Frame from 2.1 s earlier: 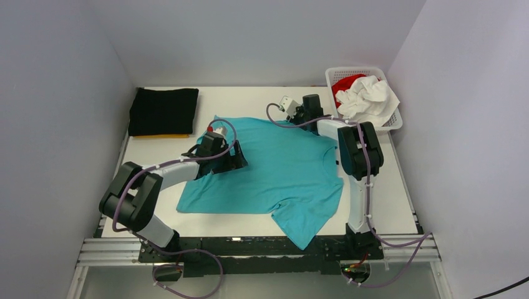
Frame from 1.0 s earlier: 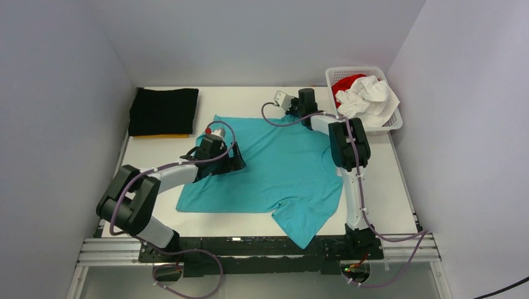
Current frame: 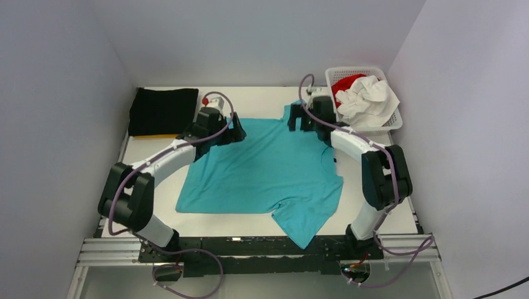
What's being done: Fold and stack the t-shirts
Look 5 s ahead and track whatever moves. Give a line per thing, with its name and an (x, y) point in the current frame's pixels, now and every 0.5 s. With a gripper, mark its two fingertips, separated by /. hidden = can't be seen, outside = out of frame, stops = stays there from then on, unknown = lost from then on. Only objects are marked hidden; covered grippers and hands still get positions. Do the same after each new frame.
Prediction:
teal t-shirt: (269, 171) (270, 171) (271, 171) (272, 170) (272, 170) (272, 169) (272, 167) (272, 160) stops
robot's left gripper: (225, 138)/(245, 134) (225, 125)/(244, 123) (218, 126)/(238, 125) (196, 112)/(216, 109) (203, 115)/(224, 112) (210, 146)/(231, 143) (205, 133)/(224, 128) (206, 126)/(225, 120) (203, 139)/(225, 134) (181, 203)/(200, 189) (184, 204)/(195, 193)
robot's right gripper: (288, 124)/(308, 123) (291, 153)/(311, 152) (299, 153)/(319, 152) (303, 153)/(324, 152) (304, 147)/(325, 146) (298, 147)/(317, 149) (294, 138)/(314, 141) (296, 131)/(316, 135) (306, 141)/(328, 145) (314, 154)/(336, 160) (313, 155)/(336, 161)

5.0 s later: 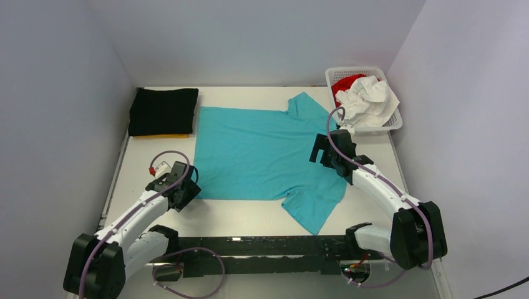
teal t-shirt: (272, 159) (272, 159) (271, 159) (270, 159) (269, 159) (269, 160) (268, 162) (267, 164) (266, 158) (265, 152) (265, 151)
robot's left gripper: (184, 203)/(195, 192) (189, 191)/(190, 190) (183, 189)/(183, 189) (182, 187)/(182, 187) (184, 188)/(184, 188) (184, 187)/(184, 187) (179, 188)/(179, 188) (178, 191)/(178, 191) (181, 174)/(181, 174) (179, 165)/(179, 165) (180, 160)/(180, 160)
robot's right gripper: (313, 155)/(336, 161) (314, 155)/(337, 161) (306, 171)/(329, 173) (289, 214)/(312, 206) (300, 229)/(314, 225) (308, 230)/(308, 230) (303, 237)/(303, 237) (302, 231)/(302, 231) (298, 180)/(298, 180) (309, 161)/(310, 161) (315, 152)/(315, 152)

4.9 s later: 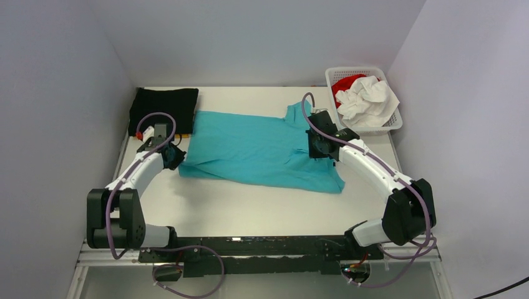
teal t-shirt: (265, 151) (265, 150) (265, 149) (265, 149) (265, 149) (261, 163) stops
robot's left gripper: (180, 161)/(180, 161) (183, 155)/(183, 155) (177, 159)/(191, 148) (184, 150)/(201, 137) (198, 160)/(216, 149) (186, 181)/(206, 169) stops
robot's right gripper: (314, 153)/(314, 153) (319, 148)/(320, 148) (314, 139)/(323, 139) (306, 147)/(329, 149) (293, 162)/(315, 164) (291, 177)/(312, 179) (320, 151)/(340, 160) (310, 154)/(329, 163) (311, 151)/(329, 161) stops

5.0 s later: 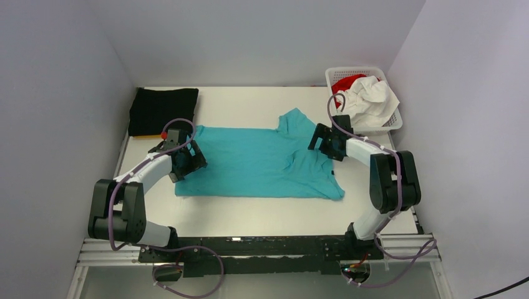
robot's left gripper: (184, 177)/(204, 166) (182, 176)/(202, 165) (182, 122)/(203, 115) (199, 108)/(218, 111) (199, 121)/(214, 125) (202, 129)/(213, 132) (204, 133)/(208, 134) (207, 134)/(207, 134) stops
robot's right gripper: (310, 148)/(329, 156) (320, 148)/(341, 154) (302, 99)/(323, 103) (292, 100)/(312, 102) (293, 102)/(313, 103) (294, 106)/(313, 106) (286, 100)/(305, 100) (282, 109)/(297, 106) (286, 113)/(300, 111) (295, 118)/(295, 118) (294, 119)/(294, 119)

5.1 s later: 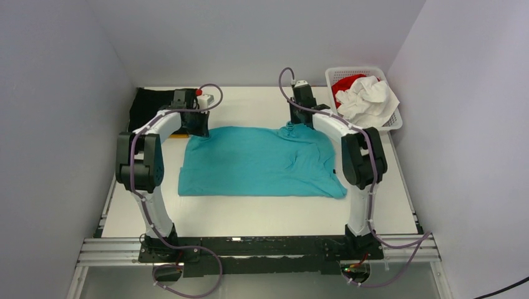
teal t-shirt: (264, 162) (264, 167) (264, 170) stops
robot's left gripper: (209, 136)/(209, 136) (208, 148)/(208, 148) (205, 158)/(205, 158) (199, 161)/(199, 161) (191, 178)/(208, 177) (182, 174)/(205, 166) (187, 181)/(197, 174) (188, 184)/(195, 179) (191, 182)/(193, 181) (186, 169)/(186, 169) (175, 166)/(175, 166)
robot's right gripper: (295, 118)/(295, 118) (300, 128)/(300, 128) (309, 136)/(309, 135) (313, 140)/(314, 140) (316, 163)/(321, 163) (311, 160)/(335, 163) (295, 163)/(317, 163) stops

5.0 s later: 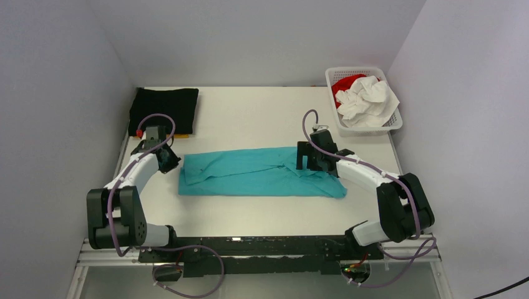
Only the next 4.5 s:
teal t-shirt: (264, 173) (264, 173) (264, 170) (264, 157) (268, 154) (269, 152) stops
robot's left gripper: (175, 166)/(175, 166) (210, 151)/(226, 146) (217, 164)/(235, 159) (225, 175)/(244, 169) (266, 185)/(283, 181) (257, 192)/(275, 194) (240, 198)/(258, 204) (244, 207)/(259, 211) (252, 207)/(252, 207) (250, 208)/(250, 208)
robot's right gripper: (299, 164)/(321, 165) (294, 157)/(316, 158) (291, 167)/(312, 171) (285, 116)/(301, 127) (253, 96)/(266, 106) (256, 92)/(270, 100) (280, 91)/(299, 95) (286, 177)/(306, 181) (288, 200)/(300, 202) (290, 207)/(290, 207)

